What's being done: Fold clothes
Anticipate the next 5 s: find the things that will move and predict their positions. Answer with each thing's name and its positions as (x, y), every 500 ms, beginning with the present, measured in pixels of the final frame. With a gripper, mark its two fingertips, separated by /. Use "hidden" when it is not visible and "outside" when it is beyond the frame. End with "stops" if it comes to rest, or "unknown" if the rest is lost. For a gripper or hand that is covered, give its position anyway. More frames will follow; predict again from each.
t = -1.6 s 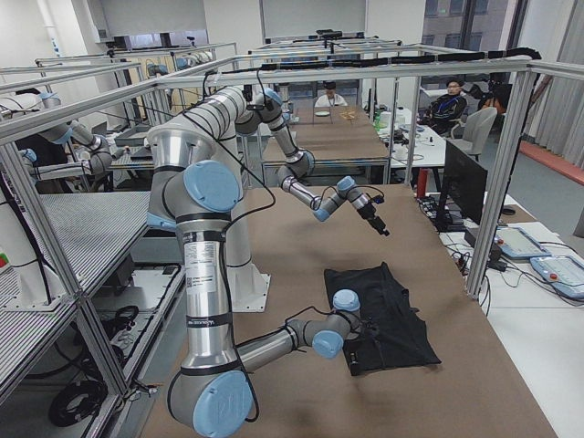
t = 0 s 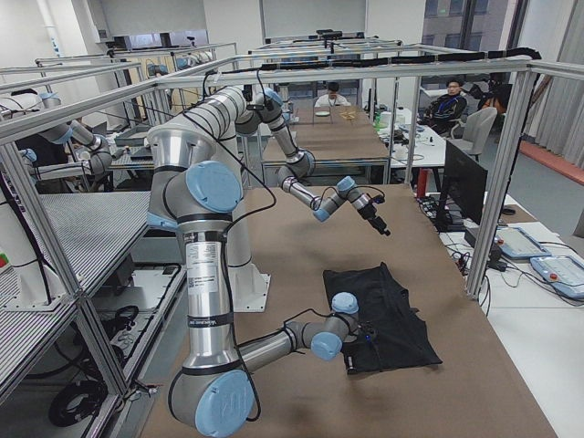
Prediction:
black garment: (377, 320) (376, 317) (371, 315) (357, 314) (343, 314) (336, 314) stops
left gripper: (349, 373)/(353, 372) (343, 358)/(347, 358) (332, 345)/(335, 344) (310, 335)/(313, 334) (287, 325)/(290, 323) (286, 322)/(289, 320) (308, 328)/(312, 325) (331, 334)/(335, 331) (341, 337)/(345, 334) (343, 339)/(347, 336) (344, 341)/(349, 338)
right gripper: (383, 235)/(390, 234) (384, 235)/(390, 234) (384, 235)/(391, 235) (384, 235)/(391, 235) (384, 235)/(391, 235) (377, 239)/(383, 238) (362, 246)/(368, 245) (347, 254)/(352, 252) (339, 257)/(343, 256) (335, 259)/(339, 257) (332, 260)/(336, 259)

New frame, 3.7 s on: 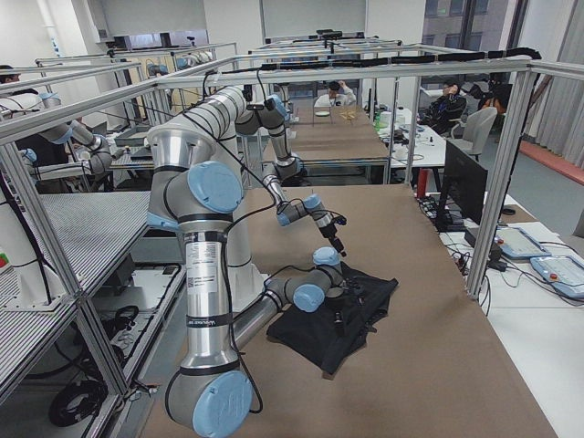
black garment: (334, 315) (334, 315) (334, 315) (334, 315) (335, 313) (339, 308) (350, 303) (364, 298) (378, 293) stops
left gripper: (339, 336)/(344, 333) (341, 338)/(346, 335) (343, 340)/(348, 337) (344, 341)/(349, 339) (345, 344)/(350, 341) (348, 347)/(352, 344) (347, 345)/(352, 343) (346, 342)/(350, 340) (344, 339)/(349, 337) (340, 329)/(345, 327) (336, 318)/(340, 315)
right gripper: (341, 256)/(346, 255) (337, 258)/(342, 256) (333, 259)/(337, 258) (332, 261)/(336, 259) (337, 260)/(339, 259) (345, 256)/(347, 255) (364, 255)/(366, 254) (386, 254)/(389, 253) (408, 253)/(411, 252) (414, 252)/(418, 250) (419, 251)/(422, 248)

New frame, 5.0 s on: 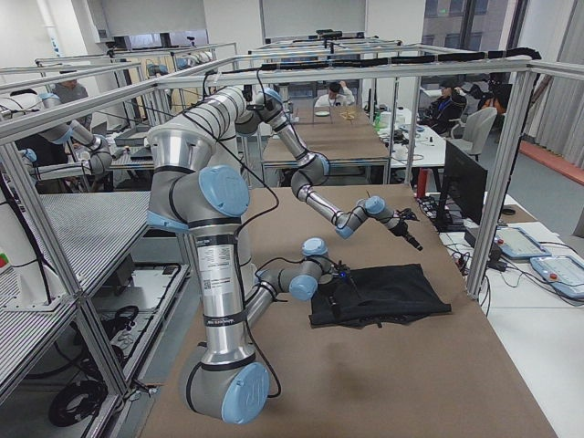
black garment: (378, 297) (378, 297) (378, 297) (378, 297) (378, 297) (377, 297) (377, 297) (377, 297) (375, 298) (371, 301) (367, 304)
left gripper: (336, 318)/(340, 315) (328, 317)/(332, 314) (320, 317)/(324, 313) (317, 319)/(322, 314) (318, 323)/(323, 317) (315, 321)/(320, 317) (313, 319)/(317, 316) (312, 317)/(315, 314) (310, 322)/(312, 320) (305, 332)/(308, 331) (306, 338)/(309, 337)

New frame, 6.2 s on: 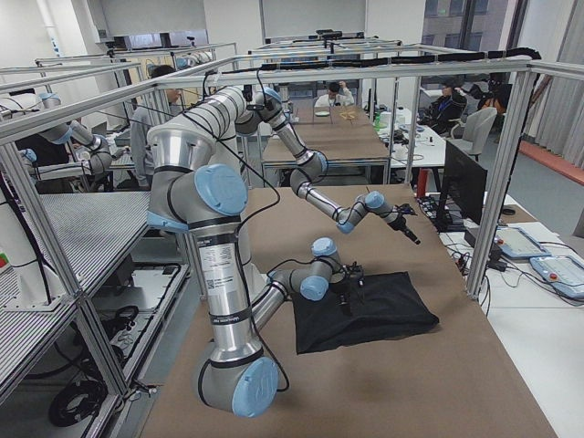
left gripper: (347, 316)/(352, 314) (367, 317)/(373, 315) (388, 319)/(393, 316) (406, 320)/(411, 317) (410, 320)/(414, 316) (414, 320)/(417, 316) (418, 320)/(421, 317) (423, 320)/(425, 318) (429, 330)/(432, 328) (423, 336)/(426, 333) (400, 335)/(404, 332)

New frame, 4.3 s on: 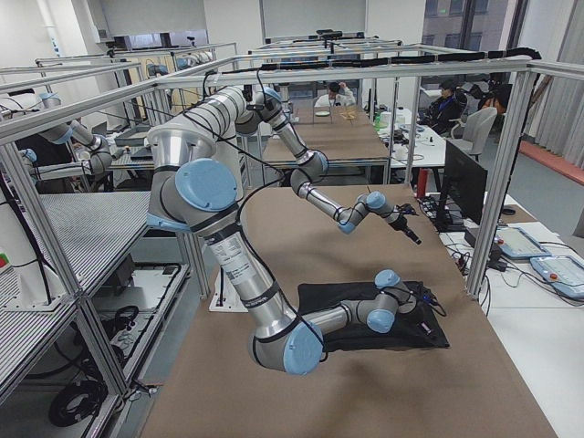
left gripper: (433, 337)/(435, 334) (410, 335)/(413, 333) (388, 334)/(392, 331) (377, 331)/(381, 329) (372, 330)/(377, 328) (372, 332)/(377, 330) (374, 334)/(378, 333) (374, 336)/(378, 334) (374, 337)/(378, 335) (373, 338)/(377, 337) (377, 344)/(380, 342)

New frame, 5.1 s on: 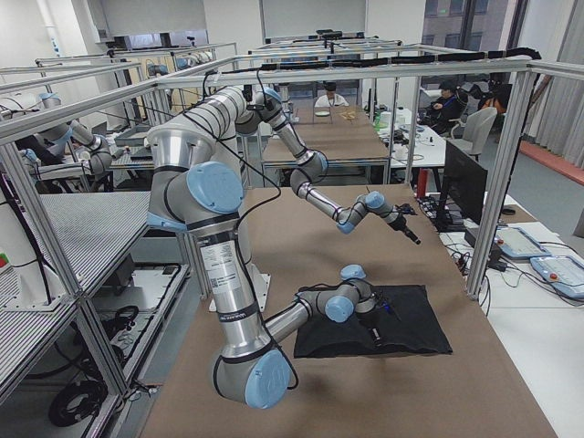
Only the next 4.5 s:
left gripper: (378, 346)/(381, 344) (375, 345)/(379, 342) (370, 346)/(375, 343) (363, 353)/(368, 351) (357, 360)/(362, 358) (364, 358)/(370, 356) (378, 351)/(384, 349) (392, 345)/(397, 342) stops

